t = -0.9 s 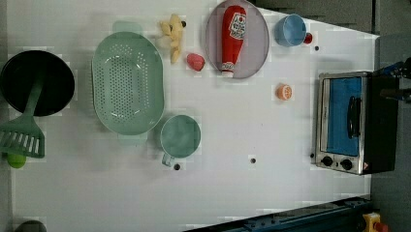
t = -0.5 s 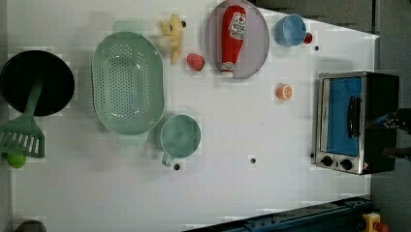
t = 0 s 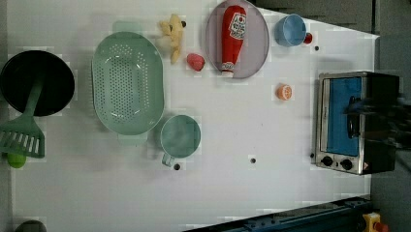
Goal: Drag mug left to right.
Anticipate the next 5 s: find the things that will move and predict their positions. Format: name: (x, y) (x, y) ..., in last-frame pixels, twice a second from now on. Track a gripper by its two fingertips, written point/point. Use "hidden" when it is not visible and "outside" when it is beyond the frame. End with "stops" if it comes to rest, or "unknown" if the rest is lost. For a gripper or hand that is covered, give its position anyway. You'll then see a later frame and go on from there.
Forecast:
green mug: (180, 138) (180, 138) (180, 138) (180, 138) (182, 139) (184, 139) (196, 134) (216, 128) (232, 124) (249, 123) (266, 122)
robot gripper: (344, 110)/(362, 137) (260, 126)/(269, 139) (206, 135)/(211, 137) (193, 136)/(202, 137) (187, 142)/(196, 142) (193, 136)/(197, 136) (204, 128)/(208, 129) (223, 125)/(227, 126) (241, 122)/(245, 122) (257, 122)/(260, 122) (273, 122)/(276, 122)

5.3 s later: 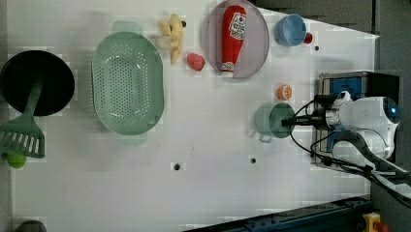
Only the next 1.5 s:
robot gripper: (282, 122)/(285, 122) (285, 125)/(290, 124) (312, 101)/(326, 110) outside

